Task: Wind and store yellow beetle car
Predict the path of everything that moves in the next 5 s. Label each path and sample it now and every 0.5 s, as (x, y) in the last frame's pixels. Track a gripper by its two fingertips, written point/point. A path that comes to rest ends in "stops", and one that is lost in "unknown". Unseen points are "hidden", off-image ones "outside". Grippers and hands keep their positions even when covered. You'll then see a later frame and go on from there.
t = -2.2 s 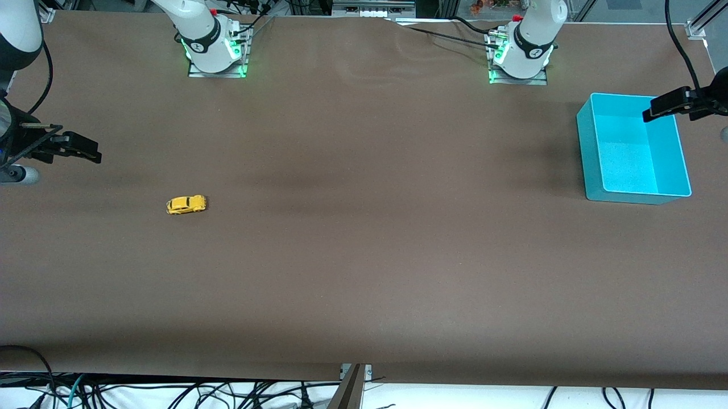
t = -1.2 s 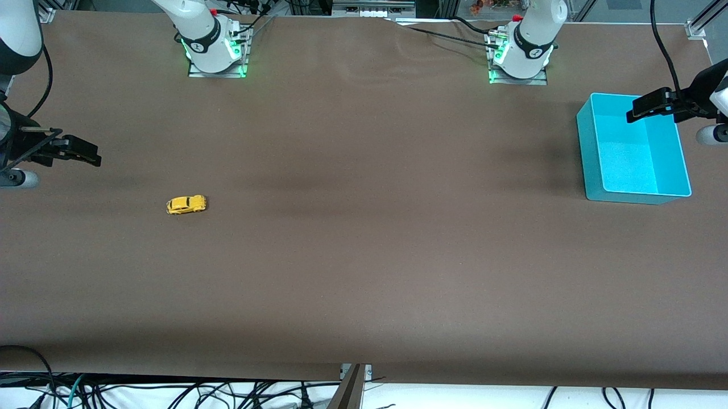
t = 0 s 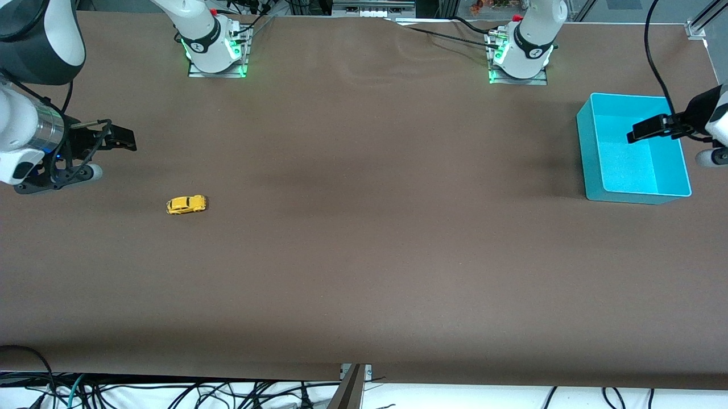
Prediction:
yellow beetle toy car: (187, 204) (187, 204) (187, 204) (187, 204) (187, 204) (187, 204) (186, 205) (186, 205) (185, 206) (169, 206) (133, 202)
robot's left gripper: (630, 138)/(669, 134) (613, 139)/(650, 135) (633, 128)/(673, 124) (636, 132)/(677, 128) (630, 128)/(671, 125) (626, 125)/(668, 122) (618, 123)/(661, 121) (617, 122)/(660, 121) (607, 121)/(650, 121) (598, 121)/(641, 119) (611, 122)/(653, 119)
robot's right gripper: (91, 156)/(132, 146) (105, 184)/(134, 159) (133, 204)/(148, 173) (147, 215)/(155, 184) (161, 214)/(168, 185) (172, 216)/(177, 189) (179, 218)/(183, 192) (183, 213)/(184, 199) (183, 213)/(185, 200) (169, 212)/(172, 200) (118, 206)/(122, 194)

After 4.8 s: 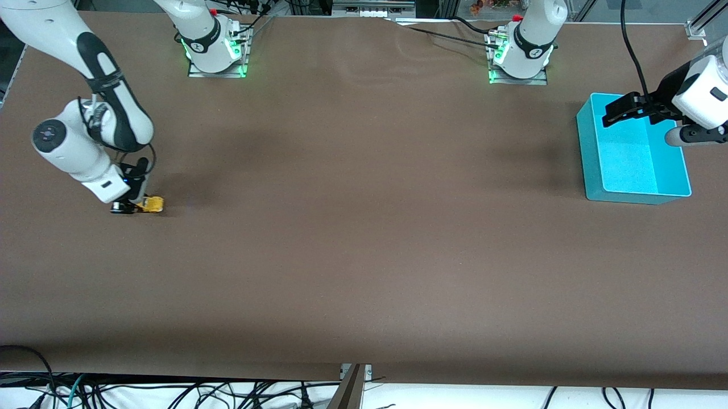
yellow beetle toy car: (143, 204) (119, 199) (139, 201) (238, 212) (416, 230) (550, 242) (594, 245) (636, 249) (678, 252) stops
robot's left gripper: (606, 122)/(649, 119) (611, 122)/(654, 119) (612, 123)/(654, 120) (613, 123)/(655, 120) (615, 123)/(657, 119) (615, 123)/(657, 120) (610, 132)/(651, 128) (622, 159)/(661, 159) (643, 180)/(680, 195) (656, 194)/(683, 218) (654, 210)/(667, 239)
robot's right gripper: (138, 210)/(141, 197) (112, 205)/(116, 193) (119, 207)/(125, 189) (117, 216)/(124, 189) (106, 227)/(114, 198) (80, 234)/(97, 203) (71, 232)/(96, 203) (85, 222)/(117, 201) (105, 198)/(142, 186) (77, 174)/(121, 163) (46, 167)/(98, 158)

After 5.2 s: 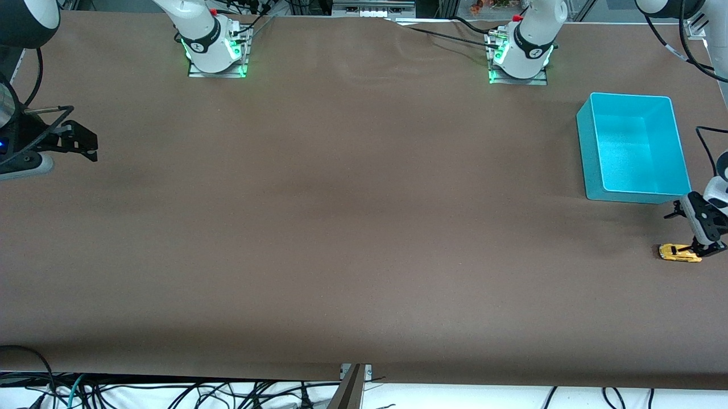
yellow beetle toy car: (680, 252) (680, 252) (680, 252) (680, 252) (680, 252) (684, 247) (711, 240) (695, 199) (666, 170) (640, 150) (617, 132)
robot's left gripper: (668, 220)/(681, 250) (673, 225)/(685, 253) (673, 225)/(686, 254) (679, 228)/(692, 257) (675, 231)/(687, 260) (680, 240)/(685, 253) (719, 238)/(726, 253) (706, 194)/(711, 210) (646, 151)/(648, 165) (634, 129)/(635, 143) (619, 125)/(621, 138)
robot's right gripper: (40, 166)/(92, 157) (48, 152)/(96, 148) (43, 147)/(89, 146) (38, 147)/(85, 146) (38, 148)/(83, 148) (36, 152)/(81, 152) stops

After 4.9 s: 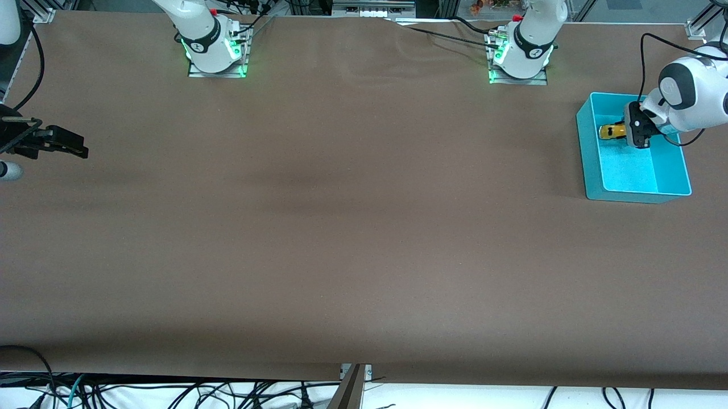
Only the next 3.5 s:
robot's left gripper: (619, 125)/(620, 137) (643, 134)/(650, 161) (700, 170)/(720, 204) (659, 163)/(703, 184) (606, 145)/(645, 148) (611, 145)/(657, 146) (628, 132)/(677, 131) (627, 131)/(675, 130)

